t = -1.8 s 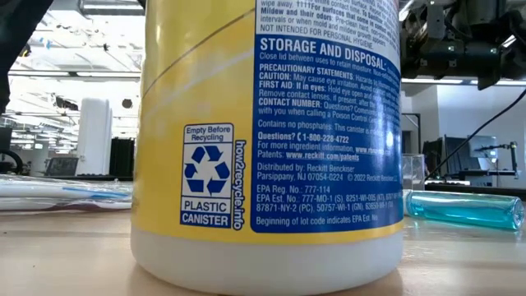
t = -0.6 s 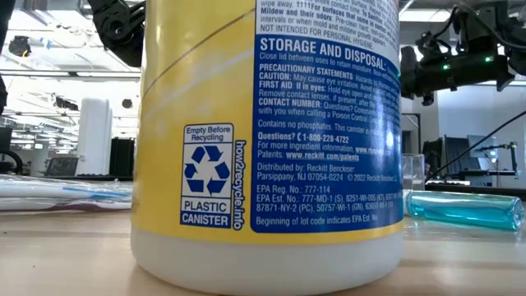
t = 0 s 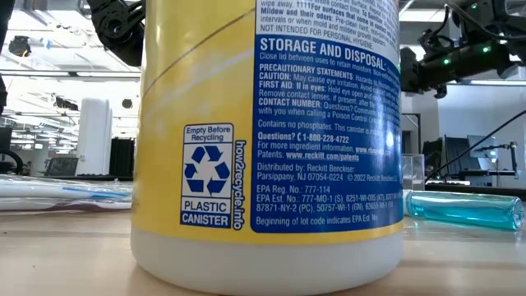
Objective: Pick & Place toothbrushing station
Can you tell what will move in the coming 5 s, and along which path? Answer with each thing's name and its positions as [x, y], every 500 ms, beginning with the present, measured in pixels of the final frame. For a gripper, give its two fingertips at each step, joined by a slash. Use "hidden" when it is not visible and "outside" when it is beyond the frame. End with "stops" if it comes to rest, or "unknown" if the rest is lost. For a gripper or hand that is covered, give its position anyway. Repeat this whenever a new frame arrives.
robot's right gripper: [385, 87]/[385, 87] [391, 98]/[391, 98] [383, 112]/[383, 112] [378, 128]/[378, 128] [374, 134]/[375, 134] [373, 137]/[376, 138] [371, 135]/[373, 135] [370, 134]/[377, 135] [370, 119]/[378, 121] [370, 103]/[375, 107] [378, 105]/[377, 113]

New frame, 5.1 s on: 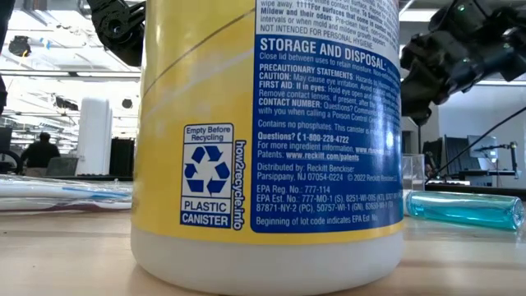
small blue mouthwash bottle: [459, 209] [459, 209] [459, 209] [459, 209] [459, 209] [460, 208] [465, 206] [471, 205] [480, 205] [481, 204] [476, 203]
robot's right gripper: [382, 103]/[380, 112] [414, 91]/[407, 103] [420, 119]/[415, 131] [416, 143]/[414, 154] [413, 173]/[411, 180] [399, 171]/[399, 178] [400, 193]/[400, 199] [412, 196]/[410, 201] [432, 203]/[428, 206] [430, 206]/[428, 207] [420, 196]/[417, 197]

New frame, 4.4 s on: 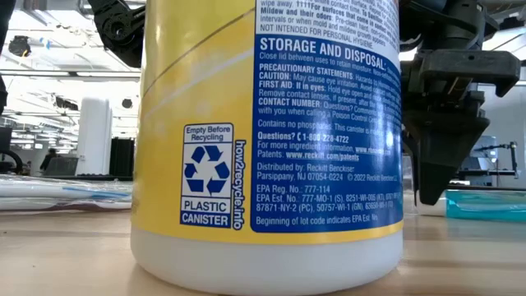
small blue mouthwash bottle: [482, 204] [477, 203] [472, 203] [467, 202] [451, 192] [398, 127] [386, 122] [381, 122] hidden hidden hidden
robot's right gripper: [430, 205]/[427, 207] [419, 195]/[416, 196] [414, 192]/[411, 193] [421, 210]/[416, 209] [404, 191]/[401, 191] [361, 117]/[362, 118] [365, 102]/[367, 103] [375, 97]/[378, 99] [378, 102]/[382, 103] [385, 106]/[390, 108] [387, 108]/[391, 110]

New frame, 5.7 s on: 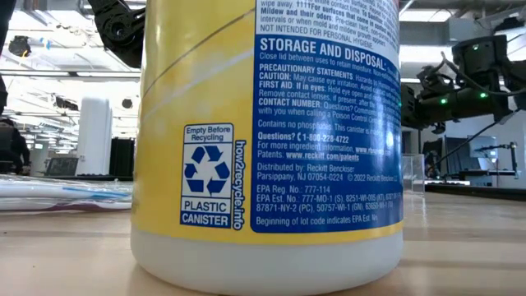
robot's right gripper: [381, 119]/[385, 121] [376, 130]/[380, 132] [373, 140]/[376, 142] [372, 142]/[376, 144] [371, 142]/[376, 144] [371, 143]/[376, 146] [370, 143]/[375, 145] [370, 143]/[374, 145] [368, 142]/[374, 145] [368, 142]/[374, 146] [367, 137]/[373, 141]

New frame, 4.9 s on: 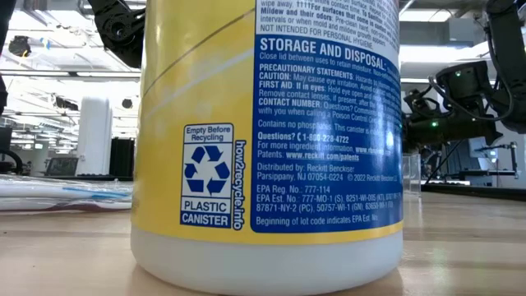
robot's left gripper: [289, 88]/[289, 88] [289, 88]/[289, 88] [287, 95]/[287, 95] [284, 97]/[284, 97] [275, 109]/[279, 106] [272, 116]/[280, 112] [271, 121]/[278, 117] [255, 144]/[263, 141] [256, 164]/[263, 164] [262, 161]/[269, 162] [275, 170]/[282, 171]
robot's right gripper: [367, 141]/[373, 144] [364, 124]/[368, 127] [360, 103]/[363, 107] [349, 100]/[350, 103] [347, 97]/[348, 99] stops

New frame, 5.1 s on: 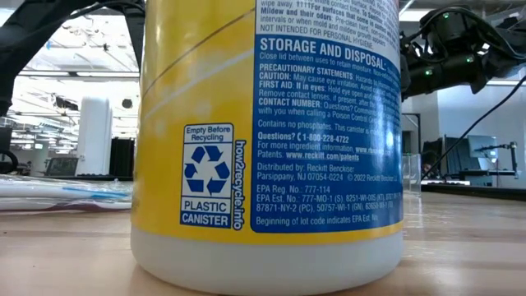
robot's left gripper: [274, 170]/[282, 171] [276, 171]/[281, 172] [279, 172]/[282, 172] [286, 150]/[290, 150] [291, 106]/[295, 104] stops
robot's right gripper: [347, 96]/[348, 98] [347, 96]/[348, 98] [347, 97]/[348, 99] [347, 95]/[348, 98] [340, 71]/[338, 75] [305, 72]/[304, 76] [290, 79]/[288, 82] [288, 76]/[287, 81] [284, 77]/[283, 81] [274, 79]/[274, 83] [275, 83]/[274, 85]

